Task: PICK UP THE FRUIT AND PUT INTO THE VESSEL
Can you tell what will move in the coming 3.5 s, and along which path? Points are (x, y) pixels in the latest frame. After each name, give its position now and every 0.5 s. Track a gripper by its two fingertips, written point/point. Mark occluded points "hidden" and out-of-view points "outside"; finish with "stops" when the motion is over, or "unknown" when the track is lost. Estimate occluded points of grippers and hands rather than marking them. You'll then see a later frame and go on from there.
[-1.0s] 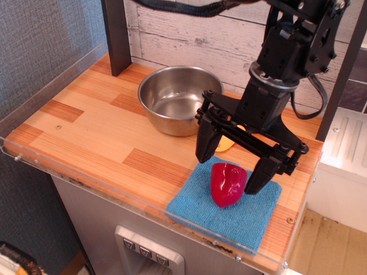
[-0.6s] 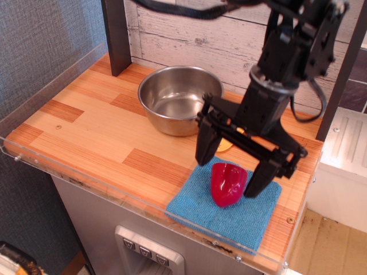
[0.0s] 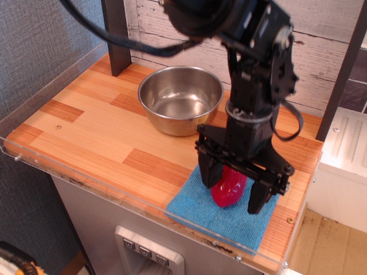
red toy fruit: (228, 184) (245, 187) (242, 184) (229, 133) (201, 96) (197, 101) (194, 101) (192, 101)
black robot gripper: (209, 187)/(253, 213) (217, 195)/(262, 219) (216, 191)/(256, 209) (205, 141)/(244, 155) (180, 105)/(216, 114) (175, 106)/(212, 113) (173, 97)/(213, 107) (173, 88)/(215, 102)

